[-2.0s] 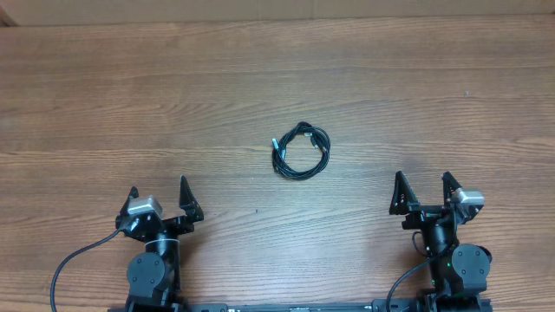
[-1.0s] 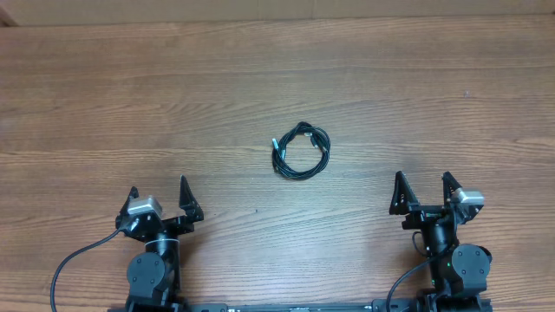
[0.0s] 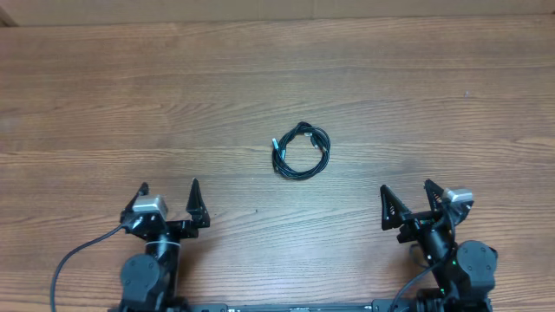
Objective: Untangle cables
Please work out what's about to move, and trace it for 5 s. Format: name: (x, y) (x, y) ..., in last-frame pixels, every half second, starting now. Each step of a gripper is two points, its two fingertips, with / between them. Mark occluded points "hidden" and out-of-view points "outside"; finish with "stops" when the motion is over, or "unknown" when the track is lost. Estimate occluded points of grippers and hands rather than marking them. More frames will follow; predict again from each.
robot's left gripper: (148, 185)/(194, 181) (140, 152)/(197, 160) (240, 68)/(285, 82) (301, 108)/(315, 114) (300, 129)/(309, 132) (300, 130)/(306, 132) (277, 130)/(287, 132) (285, 137)/(291, 137) (293, 133)/(302, 134) (301, 138)/(302, 138) (282, 124)/(282, 124)
robot's right gripper: (385, 187)/(424, 182) (400, 165)/(444, 163) (400, 114)/(446, 122) (394, 114)/(438, 123) (394, 117)/(438, 126) (393, 116)/(437, 125) (389, 117)/(432, 126) (389, 118)/(432, 128) (389, 119)/(432, 129) (389, 118)/(432, 128) (376, 87)/(413, 95)

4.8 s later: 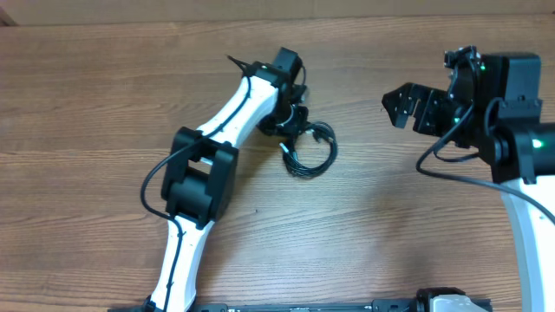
black cable bundle: (310, 148) (300, 133) (292, 124) (287, 117) (293, 115) (299, 113) (303, 114) (305, 116) (306, 117) (310, 116) (315, 115)
robot's left gripper: (295, 136)/(295, 136) (283, 119)/(283, 119) (270, 112)/(270, 112) (269, 101)/(270, 101) (269, 90)/(269, 90) (250, 82)/(277, 81) (261, 76)/(287, 67) (289, 85)/(298, 80) (276, 86)/(276, 86) (252, 99)/(266, 100) (269, 103)/(287, 103)
robot's right gripper: (386, 99)/(428, 109) (361, 91)/(393, 100) (336, 100)/(361, 110) (306, 121)/(325, 131) (331, 110)/(331, 110) (328, 113)/(328, 113) (329, 113)/(329, 113) (331, 116)/(331, 116) (331, 116)/(331, 116) (334, 112)/(335, 112) (339, 117)/(339, 117)

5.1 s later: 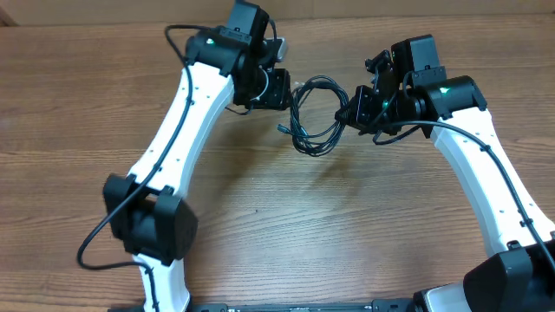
black cable bundle: (317, 116) (314, 118) (297, 110) (266, 115) (253, 107) (245, 95) (246, 101) (257, 101) (263, 94) (268, 89) (270, 86)
robot's left gripper: (277, 102)/(293, 102) (293, 106)/(308, 108) (297, 104)/(299, 104) (241, 121)/(243, 120) (228, 119)/(230, 117) (222, 113)/(224, 112) (225, 122)/(226, 120) (233, 105)/(235, 104) (238, 93)/(239, 93) (254, 90)/(255, 89) (256, 89)/(256, 88)
robot's right gripper: (339, 118)/(339, 118) (336, 119)/(336, 119) (331, 117)/(338, 119) (295, 121)/(310, 123) (264, 135)/(267, 136) (238, 131)/(238, 131) (240, 131)/(240, 131) (277, 90)/(277, 90) (311, 87)/(322, 93) (317, 87)/(327, 94) (313, 90)/(322, 97)

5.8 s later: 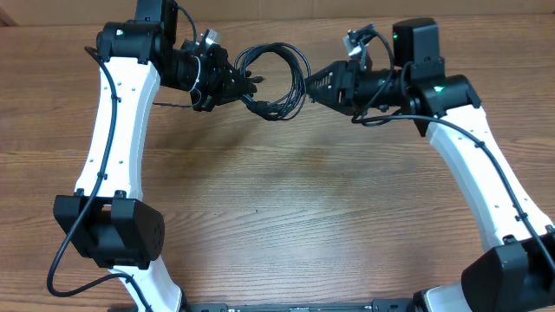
black cable bundle: (273, 81) (280, 102) (287, 122) (284, 117) (280, 112) (277, 108) (276, 107) (275, 107) (276, 110) (275, 99) (278, 96)
robot's left gripper: (254, 90)/(255, 89) (269, 93)/(269, 93) (270, 113)/(270, 113) (257, 106)/(258, 106) (257, 105)/(258, 105) (257, 105)/(258, 104) (250, 104)/(251, 104) (254, 103)/(255, 103) (258, 106)/(258, 106) (262, 88)/(263, 88) (259, 89)/(259, 89)
robot's right gripper: (301, 88)/(309, 95) (338, 103)/(343, 107) (348, 76)/(363, 84) (326, 109)/(342, 111) (281, 113)/(295, 110) (274, 120)/(274, 120) (273, 116)/(273, 116) (263, 129)/(263, 129) (262, 129)/(262, 129) (263, 126)/(265, 126) (267, 116)/(284, 118)

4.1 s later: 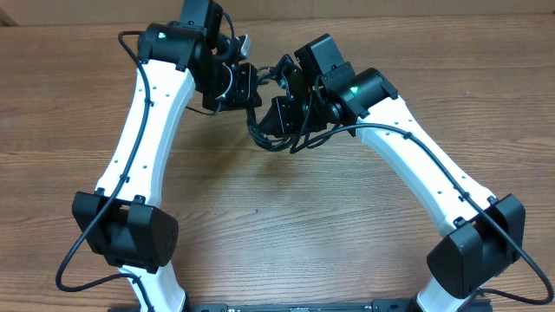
black cable bundle: (277, 109) (275, 96) (278, 96) (282, 95) (283, 90) (281, 79) (281, 79) (292, 92) (310, 97) (317, 99) (325, 104)
robot's left gripper: (260, 103)/(261, 103) (262, 88)/(263, 88) (258, 90)/(258, 90) (265, 89)/(265, 89) (267, 85)/(268, 85) (261, 61)/(261, 60) (263, 91)/(263, 91) (226, 99)/(244, 101) (208, 102)/(243, 97) (247, 102)/(276, 104) (276, 97)/(308, 92)
robot's right gripper: (262, 129)/(262, 129) (266, 124)/(271, 124) (273, 116)/(293, 120) (287, 105)/(313, 118) (298, 118)/(300, 120) (297, 92)/(297, 92) (315, 72)/(315, 72) (331, 86)/(331, 86) (329, 97)/(329, 97) (332, 99)/(332, 99) (346, 96)/(346, 96)

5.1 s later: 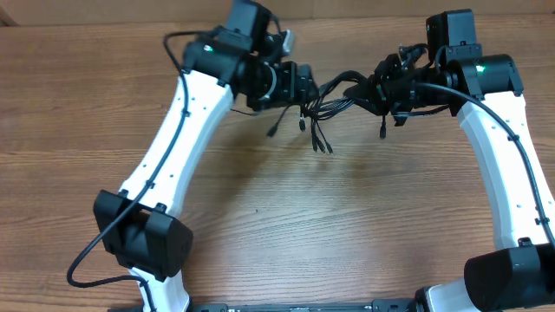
black cable bundle: (327, 106) (326, 99) (321, 96) (315, 97) (319, 97) (317, 97) (288, 99) (271, 102) (271, 108) (272, 115) (304, 111)
robot's left gripper: (287, 101)/(319, 94) (288, 100)/(314, 97) (285, 94)/(305, 110) (308, 94)/(323, 116) (310, 103)/(319, 116) (315, 100)/(316, 100) (267, 87)/(267, 87) (267, 93)/(267, 93) (270, 94)/(271, 94) (277, 104)/(277, 104) (229, 86)/(229, 86)
robot's right gripper: (347, 96)/(347, 96) (349, 93)/(349, 93) (339, 94)/(339, 94) (335, 96)/(335, 96) (335, 96)/(335, 96) (333, 94)/(333, 94) (326, 82)/(350, 97) (285, 90)/(305, 96) (271, 90)/(289, 94) (280, 90)/(287, 92) (336, 105)/(336, 105)

